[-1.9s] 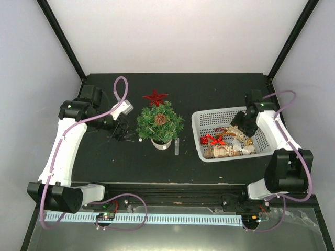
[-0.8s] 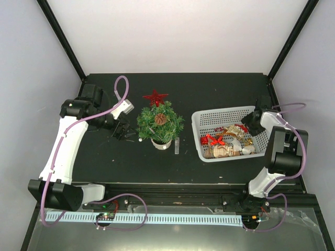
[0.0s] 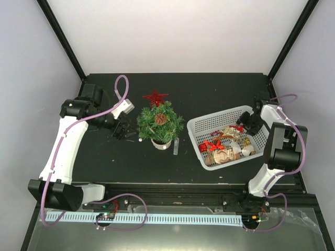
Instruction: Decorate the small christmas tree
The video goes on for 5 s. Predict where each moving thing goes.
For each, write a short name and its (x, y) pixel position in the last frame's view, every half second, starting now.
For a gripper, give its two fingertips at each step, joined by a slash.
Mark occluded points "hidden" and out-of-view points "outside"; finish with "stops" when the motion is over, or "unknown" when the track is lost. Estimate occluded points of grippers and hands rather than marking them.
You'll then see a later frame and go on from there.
red berry sprig: (216, 133) (211, 138) (211, 138) (211, 138) (209, 137) (208, 136) (207, 136) (207, 136) (206, 137) stops
robot's right gripper: (237, 126)/(246, 133) (231, 128)/(242, 134) (230, 131)/(243, 138) (224, 135)/(236, 142) (227, 132)/(235, 137) (229, 137)/(233, 140) (224, 131)/(238, 137) (222, 131)/(236, 137) (223, 129)/(231, 132) (226, 132)/(229, 133) (220, 130)/(233, 135)

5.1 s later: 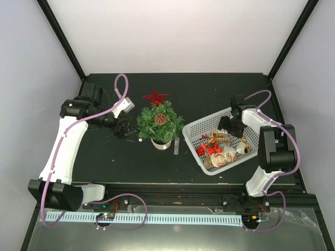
gold berry sprig: (243, 139) (240, 134) stops
robot's right gripper: (219, 129)/(232, 135) (214, 129)/(227, 133) (220, 131)/(227, 133) (224, 131)/(229, 132) (218, 130)/(231, 133) (213, 127)/(227, 131) (216, 129)/(227, 132) (217, 132)/(228, 135) (215, 132)/(228, 135) (219, 132)/(225, 133) (233, 130)/(234, 131)

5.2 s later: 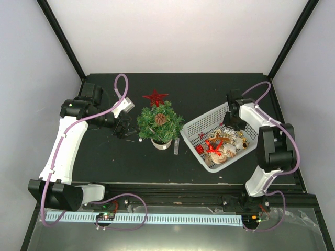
red berry sprig: (202, 136) (202, 136) (202, 136) (202, 135) (201, 135) hidden hidden (205, 112) (188, 111) (176, 113) (172, 114)
robot's right gripper: (231, 127)/(235, 128) (204, 128)/(212, 129) (196, 132)/(204, 132) (198, 131)/(205, 132) (201, 136)/(206, 136) (203, 139)/(206, 140) (205, 138)/(207, 139) (207, 120)/(209, 121) (189, 112)/(191, 112) (171, 115)/(173, 115) (169, 119)/(171, 119)

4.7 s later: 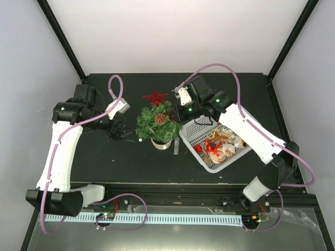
red berry sprig: (171, 114) (172, 115) (176, 110) (178, 114) (180, 120) (180, 123) stops
robot's right gripper: (169, 117)/(171, 117) (171, 119)/(172, 118) (178, 112)/(179, 112) (178, 117)/(179, 117) (179, 121)/(181, 121) (178, 122)/(180, 122) (177, 125)/(182, 125) (178, 124)/(184, 124) (181, 119)/(188, 119) (199, 124)/(206, 125) (223, 136)/(231, 139)

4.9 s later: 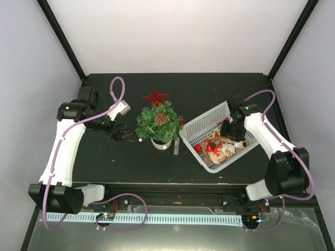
gold berry sprig: hidden hidden hidden hidden hidden hidden (166, 100) (153, 106) (137, 114) (133, 114) (129, 114)
robot's left gripper: (126, 123)/(135, 134) (126, 124)/(135, 134) (126, 124)/(135, 135) (126, 124)/(135, 135) (126, 124)/(135, 134) (126, 124)/(135, 134) (122, 120)/(132, 129) (117, 119)/(127, 127) (129, 122)/(132, 131) (134, 121)/(133, 129) (135, 122)/(134, 127)
robot's right gripper: (222, 136)/(230, 139) (221, 141)/(231, 146) (227, 140)/(232, 143) (228, 141)/(229, 141) (236, 127)/(236, 127) (232, 114)/(233, 115) (194, 90)/(195, 90) (147, 104)/(148, 103) (135, 113)/(136, 112) (129, 110)/(131, 109) (126, 110)/(127, 109)

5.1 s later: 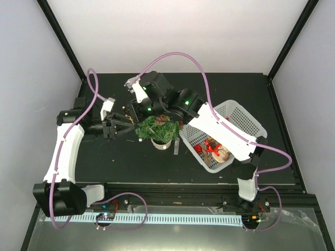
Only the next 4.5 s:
gold berry sprig: (128, 115) (126, 114) (127, 114) (124, 113) (117, 111) (122, 116) (129, 116) (137, 113) (142, 114) (143, 114)
robot's left gripper: (135, 122)/(134, 126) (135, 123)/(135, 124) (135, 123)/(135, 123) (132, 126)/(132, 126) (115, 121)/(116, 121) (116, 125)/(116, 125) (122, 126)/(122, 126) (134, 124)/(134, 124) (136, 125)/(136, 125) (137, 125)/(138, 127)
robot's right gripper: (125, 111)/(126, 110) (124, 111)/(125, 110) (125, 111)/(129, 109) (136, 105)/(142, 103) (167, 110)/(173, 108) (186, 117)/(192, 116) (199, 116)/(205, 115) (210, 108)/(218, 106) (213, 109)/(221, 108) (215, 110)/(223, 110)

